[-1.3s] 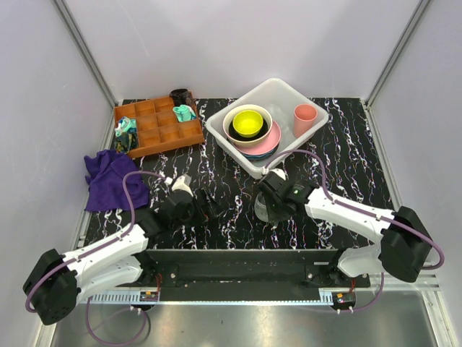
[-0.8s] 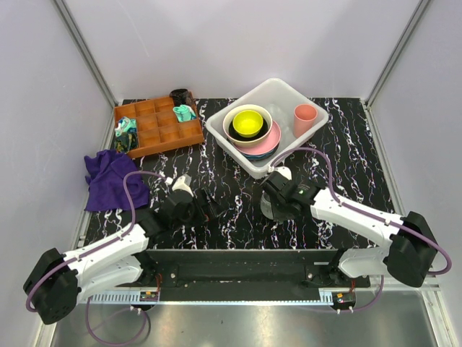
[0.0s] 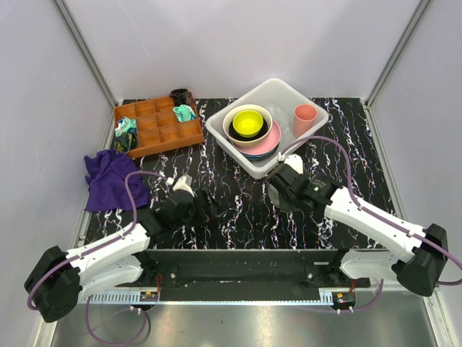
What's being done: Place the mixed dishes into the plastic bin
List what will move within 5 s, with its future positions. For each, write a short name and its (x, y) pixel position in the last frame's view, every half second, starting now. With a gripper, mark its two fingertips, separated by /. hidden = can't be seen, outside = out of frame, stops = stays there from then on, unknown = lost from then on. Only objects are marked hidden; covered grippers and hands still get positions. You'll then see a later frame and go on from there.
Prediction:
grey mug: (279, 193) (285, 175) (289, 157) (289, 131) (287, 110) (285, 103) (285, 101) (283, 105) (280, 109) stops
robot's right gripper: (284, 204)/(288, 203) (288, 182)/(293, 181) (293, 164)/(297, 164) (290, 139)/(294, 139) (291, 118)/(295, 118) (286, 112)/(289, 112) (288, 111)/(292, 110) (285, 114)/(289, 114) (283, 121)/(286, 120) stops

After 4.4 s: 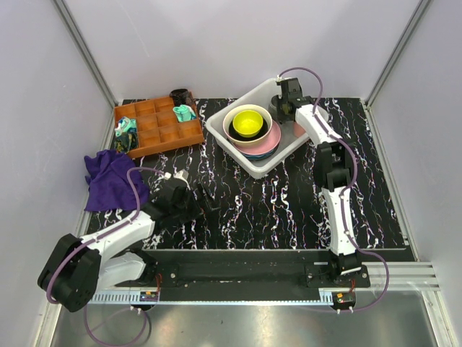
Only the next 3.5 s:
robot's left gripper: (200, 214)/(218, 205) (199, 214)/(217, 205) (199, 213)/(217, 205) (200, 212)/(218, 203) (200, 212)/(218, 203) (200, 212)/(217, 203) (196, 204)/(214, 196) (167, 194)/(187, 185)
robot's right gripper: (281, 119)/(284, 118) (280, 120)/(283, 120) (280, 120)/(283, 120) (279, 117)/(286, 116) (280, 109)/(289, 108) (282, 99)/(291, 98) (280, 93)/(304, 93) (265, 167)/(287, 165)

